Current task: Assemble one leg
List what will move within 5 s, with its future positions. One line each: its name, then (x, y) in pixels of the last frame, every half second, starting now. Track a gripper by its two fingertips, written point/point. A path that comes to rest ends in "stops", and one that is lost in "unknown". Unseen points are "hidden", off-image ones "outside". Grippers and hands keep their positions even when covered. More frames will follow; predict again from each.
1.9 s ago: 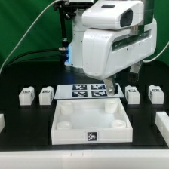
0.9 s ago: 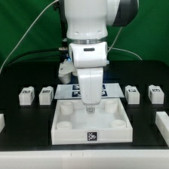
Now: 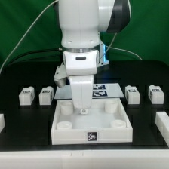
white square tabletop: (91, 122) (90, 124) (91, 125) (100, 127) (126, 135) stops
gripper: (84, 113)/(84, 102) (84, 108)/(84, 106) (83, 108)/(83, 107) (93, 111)/(93, 110) (115, 118)/(115, 117) (115, 120)/(114, 115) (115, 124)/(113, 112) (115, 124)/(113, 111) (126, 94)/(131, 84) (142, 83)/(161, 77) (151, 82)/outside

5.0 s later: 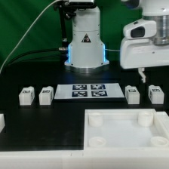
white table leg with tags: (156, 95) (156, 95) (156, 95) (156, 95) (156, 95) (158, 95) (160, 95) (161, 86) (162, 75) (163, 61) (160, 48)
gripper: (151, 82)/outside (150, 81)/outside (152, 87)/outside (151, 88)/outside (148, 92)/outside (150, 93)/(167, 94) (154, 93)/(164, 93) (154, 93)/(164, 93) (155, 80)/(166, 80) (161, 64)/outside (151, 47)/(166, 46)

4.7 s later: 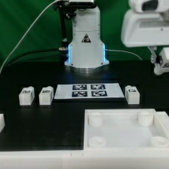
white table leg with tags: (163, 61) (158, 40) (154, 47) (151, 53) (151, 65) (156, 82) (161, 99) (161, 112) (161, 118) (161, 124) (160, 124)
gripper: (159, 62)/outside (150, 42)/(165, 40) (154, 45)/outside (139, 57)/(156, 55) (138, 60)/(156, 58) (146, 78)/(163, 76) (153, 101)/outside (153, 119)/(167, 116) (152, 125)/(167, 122) (152, 126)/(167, 123) (143, 128)/outside

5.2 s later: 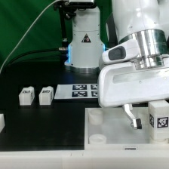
white table leg with tags: (159, 124) (159, 124) (159, 124) (159, 124) (160, 124) (160, 125) (161, 127) (162, 127) stops
gripper: (142, 128)/outside (143, 118)/outside (139, 113)/outside (145, 117)/outside (152, 117)/outside (153, 117)/outside (160, 116)/outside (160, 112)/outside (148, 113)/outside (149, 122)/outside (156, 120)/outside

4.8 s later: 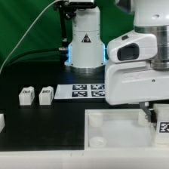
gripper: (153, 121)/outside (156, 120)/outside (159, 119)/(165, 126) (156, 115)/outside (148, 118)/outside (142, 126)/outside (153, 122)/outside (155, 119)/(165, 126) (161, 118)/(165, 128) (154, 115)/outside (144, 119)/outside

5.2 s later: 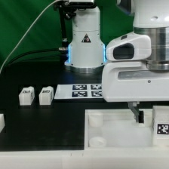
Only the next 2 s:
white table leg with tags: (162, 129) (163, 129) (163, 129) (162, 129) (159, 129)
gripper: (145, 122)/outside (153, 120)/outside (158, 119)/outside (163, 119)/(164, 127) (163, 117)/(159, 129)

